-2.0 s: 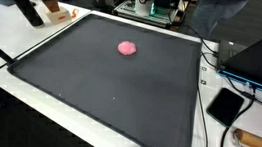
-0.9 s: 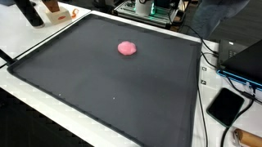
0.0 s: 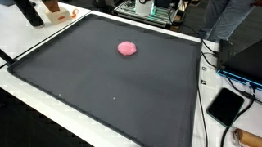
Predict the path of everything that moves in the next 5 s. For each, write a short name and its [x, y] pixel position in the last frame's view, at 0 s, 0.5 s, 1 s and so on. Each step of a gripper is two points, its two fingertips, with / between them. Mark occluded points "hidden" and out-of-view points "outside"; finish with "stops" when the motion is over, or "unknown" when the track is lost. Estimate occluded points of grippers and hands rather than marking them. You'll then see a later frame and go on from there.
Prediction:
thin wooden stick: hidden hidden hidden hidden hidden hidden [117, 15] [116, 21] [113, 28] [111, 33] [111, 37]
gripper: outside outside outside outside outside outside [113, 10]/[115, 8] [112, 17]/[113, 15] [109, 23]/[110, 22] [105, 29]/[107, 28] [104, 33]/[105, 32]

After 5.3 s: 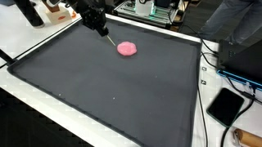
thin wooden stick: [111, 40] [118, 43] [121, 45] [124, 47] [134, 46] [138, 46] [141, 44] [143, 42] [143, 41] [141, 39] [137, 36]
gripper: [105, 35]/[107, 34] [112, 38]/[115, 37] [120, 41]/[123, 41] [120, 42]/[123, 41] [131, 41]/[134, 41] [138, 42]/[141, 42] [143, 40]/[145, 41] [145, 38]/[147, 40] [145, 38]/[147, 39] [142, 35]/[144, 36] [137, 32]/[139, 33]

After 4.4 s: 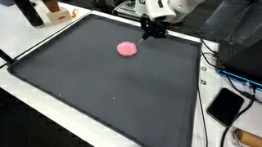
thin wooden stick: [142, 40] [137, 37] [134, 32] [130, 26] [128, 21] [130, 16] [131, 13] [130, 19] [130, 31] [130, 38] [129, 41]
gripper: [143, 36]/[145, 37] [138, 32]/[140, 34] [134, 29]/[136, 30] [130, 21]/[132, 22] [127, 12]/[130, 13] [129, 2]/[133, 3] [130, 2]/[133, 3] [129, 9]/[132, 10] [128, 25]/[131, 25] [128, 31]/[130, 32] [126, 35]/[128, 35]

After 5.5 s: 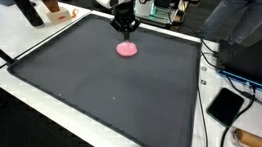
thin wooden stick: [127, 43] [128, 44] [128, 45] [128, 45] [128, 45] [128, 44] [129, 37] [131, 27] [131, 21] stops
gripper: [125, 38]/[128, 38] [126, 40]/[128, 40] [126, 41]/[128, 41] [126, 42]/[128, 42] [126, 41]/[128, 41] [126, 39]/[128, 39] [127, 31]/[129, 31] [129, 18]/[132, 18] [129, 13]/[132, 13] stops

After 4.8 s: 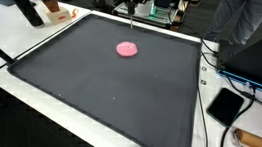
thin wooden stick: [131, 22] [127, 20] [123, 22] [119, 25] [115, 27] [115, 30] [114, 33] [112, 36] [110, 40] [110, 42] [112, 44]
gripper: [129, 13]/[132, 13] [124, 11]/[127, 12] [115, 11]/[118, 11] [109, 18]/[111, 18] [109, 22]/[111, 22] [109, 26]/[111, 25] [108, 29]/[109, 29] [106, 33]/[107, 33] [104, 36]/[105, 36] [104, 38]/[106, 37] [106, 39]/[108, 39]

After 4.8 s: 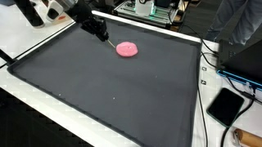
thin wooden stick: [111, 43] [114, 45] [118, 48] [123, 50] [128, 51] [131, 48] [134, 44] [137, 39] [138, 35] [138, 28] hidden
gripper: [105, 39]/[107, 39] [109, 40]/[111, 40] [114, 42]/[116, 42] [120, 46]/[122, 45] [126, 47]/[128, 47] [131, 43]/[133, 43] [135, 38]/[137, 38] [138, 35]/[140, 34] [139, 30]/[141, 30] [138, 22]/[141, 22] [133, 7]/[136, 7]

